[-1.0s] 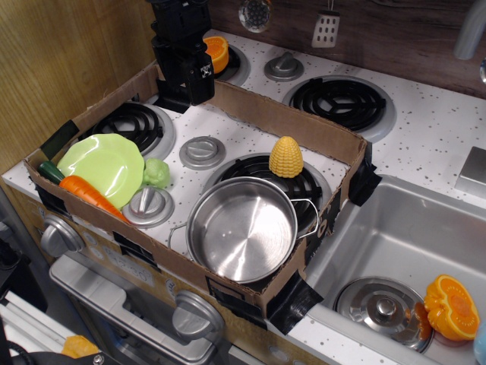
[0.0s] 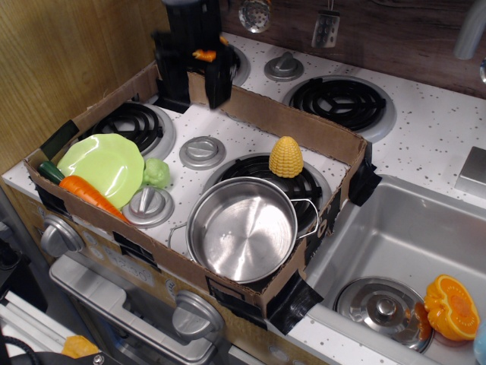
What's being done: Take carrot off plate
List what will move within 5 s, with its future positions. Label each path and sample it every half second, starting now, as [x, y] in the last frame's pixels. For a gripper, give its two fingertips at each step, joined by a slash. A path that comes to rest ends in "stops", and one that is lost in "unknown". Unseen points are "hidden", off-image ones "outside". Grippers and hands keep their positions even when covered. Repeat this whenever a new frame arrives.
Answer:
orange toy carrot: [85, 193] [85, 193] [85, 193] [85, 193] [85, 193] [85, 193] [85, 193] [97, 193] [102, 193] [100, 184] [115, 152]
light green plate: [101, 172] [101, 172] [101, 172] [101, 172] [101, 172] [101, 172] [101, 172] [107, 162] [109, 161] [104, 166] [102, 167]
light green toy broccoli: [153, 173] [153, 173] [153, 173] [153, 173] [153, 173] [153, 173] [153, 173] [173, 167] stops
black robot gripper: [178, 97]/[217, 106] [135, 97]/[189, 87] [115, 127]/[166, 103] [92, 152]/[140, 122] [80, 172]/[131, 145] [69, 177]/[115, 149] [63, 182]/[106, 154] [66, 191]/[101, 165] [75, 198]/[101, 174] [74, 188]/[98, 168] [87, 157]/[111, 136]

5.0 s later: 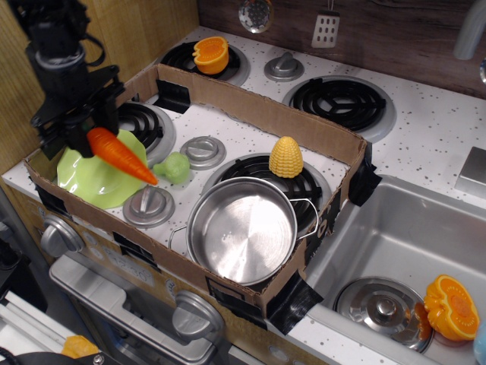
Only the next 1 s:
orange toy carrot: [115, 152] [178, 127] [224, 113]
black robot gripper: [87, 157]/[111, 136] [145, 133]/[167, 113] [188, 119]/[207, 99]

